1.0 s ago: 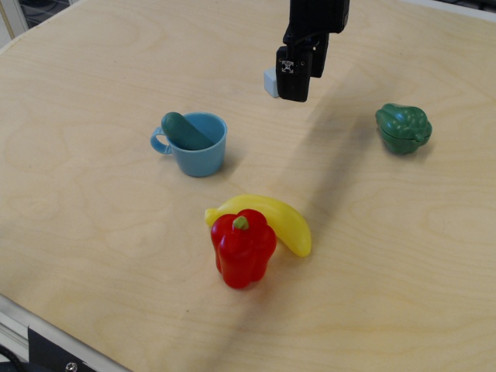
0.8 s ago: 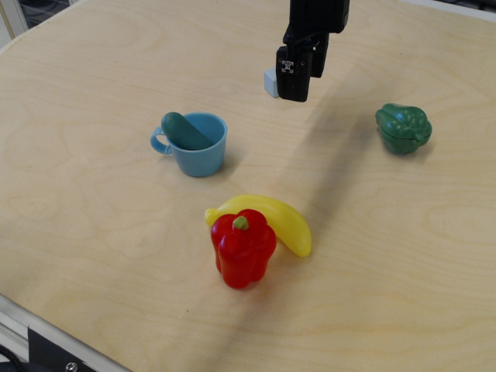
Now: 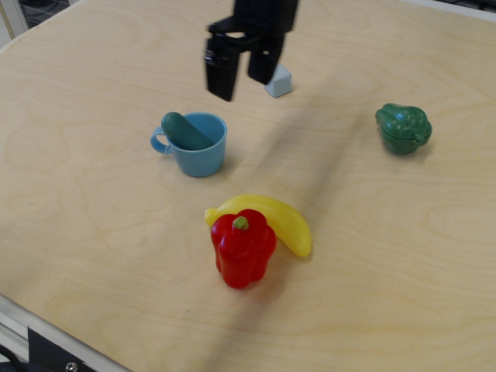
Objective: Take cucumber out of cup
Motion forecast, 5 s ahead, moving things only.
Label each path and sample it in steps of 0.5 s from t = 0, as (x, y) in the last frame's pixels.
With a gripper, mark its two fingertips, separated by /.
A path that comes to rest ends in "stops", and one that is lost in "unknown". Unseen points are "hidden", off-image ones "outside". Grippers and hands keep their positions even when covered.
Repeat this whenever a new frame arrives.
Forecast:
green cucumber: (189, 136) (189, 136) (189, 136) (189, 136) (189, 136) (192, 132) (189, 133) (202, 93) (242, 67) (293, 97) (308, 119)
black robot gripper: (225, 99)/(262, 83) (135, 99)/(184, 84) (129, 118)/(183, 98) (143, 121)/(196, 101) (154, 136)/(206, 115) (175, 138)/(206, 126) (177, 139)/(201, 130) (190, 97)/(214, 87) (229, 69)/(253, 59) (284, 96)/(306, 90) (307, 115)/(326, 112)

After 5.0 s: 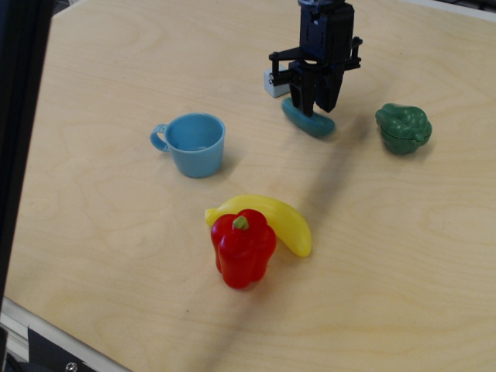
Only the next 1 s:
green cucumber: (308, 119) (305, 122) (307, 136)
black robot gripper: (307, 115)/(326, 112) (303, 115)/(323, 111) (294, 119)/(321, 111)

